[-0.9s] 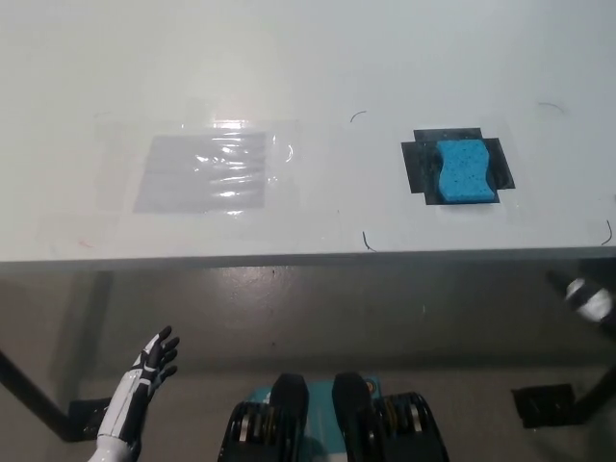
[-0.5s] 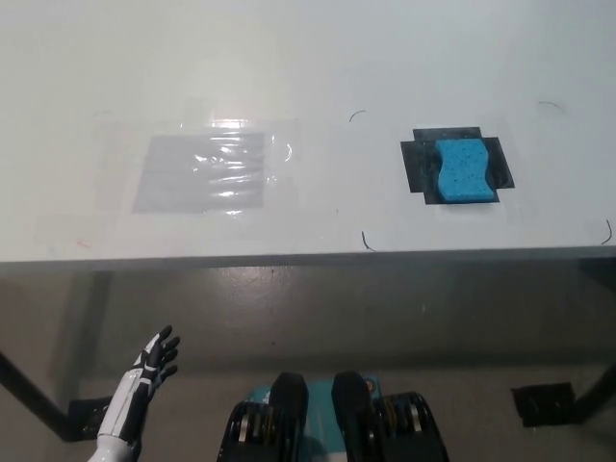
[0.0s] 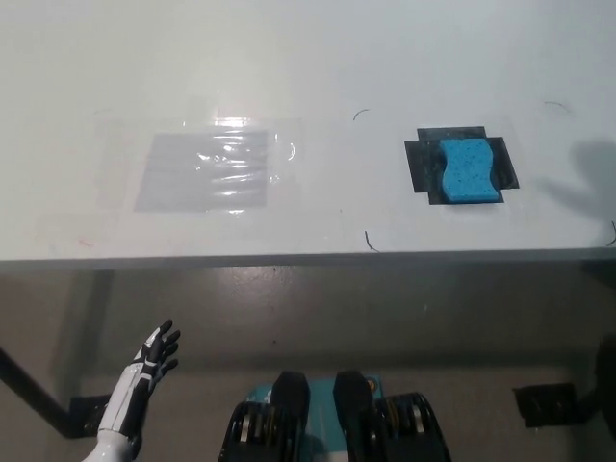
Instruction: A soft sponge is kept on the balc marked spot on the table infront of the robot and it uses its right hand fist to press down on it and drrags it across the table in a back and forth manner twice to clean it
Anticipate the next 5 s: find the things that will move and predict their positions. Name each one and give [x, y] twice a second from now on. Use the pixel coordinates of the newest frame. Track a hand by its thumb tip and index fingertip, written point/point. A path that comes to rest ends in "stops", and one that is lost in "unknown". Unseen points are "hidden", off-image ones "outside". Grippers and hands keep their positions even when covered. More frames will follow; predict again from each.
blue sponge: [466, 170] [466, 170] [466, 170] [467, 173] [467, 177] [426, 182] [332, 199] [312, 210] [454, 185] hidden hidden
left hand: [160, 337]/[171, 321] [160, 339]/[171, 322] [163, 341]/[174, 322] [165, 342]/[176, 321] [165, 342]/[176, 320] [165, 340]/[176, 319] [166, 338]/[177, 316] [165, 340]/[177, 318] [164, 352]/[175, 329] [165, 356]/[177, 334] [165, 357]/[176, 335]
right hand: outside [477, 0]/[500, 0] [444, 88]/[465, 81] [424, 146]/[446, 136] [424, 153]/[449, 147] [377, 158]/[410, 152] [273, 178]/[318, 167] [251, 192]/[299, 176] [401, 162]/[451, 152] [572, 159]/[597, 154] outside

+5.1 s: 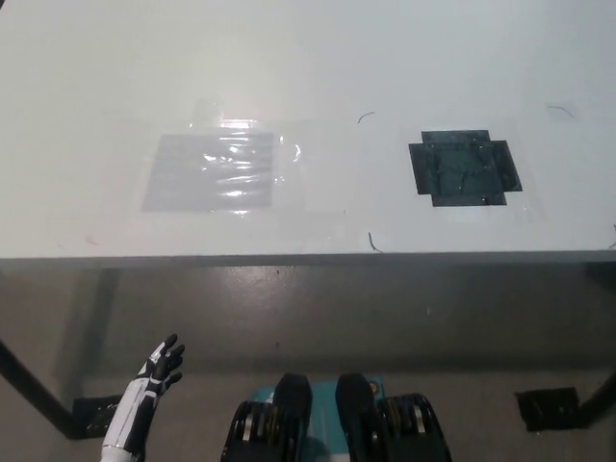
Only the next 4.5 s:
blue sponge: hidden [554, 188] [433, 185] [439, 185] stops
right hand: outside [514, 149]/[564, 156] [388, 153]/[431, 152] [388, 161]/[413, 141] [449, 146]/[476, 115] [479, 208]/[529, 168] [460, 356]/[504, 302] [448, 410]/[486, 360] [449, 406]/[486, 359] [448, 405]/[485, 358]

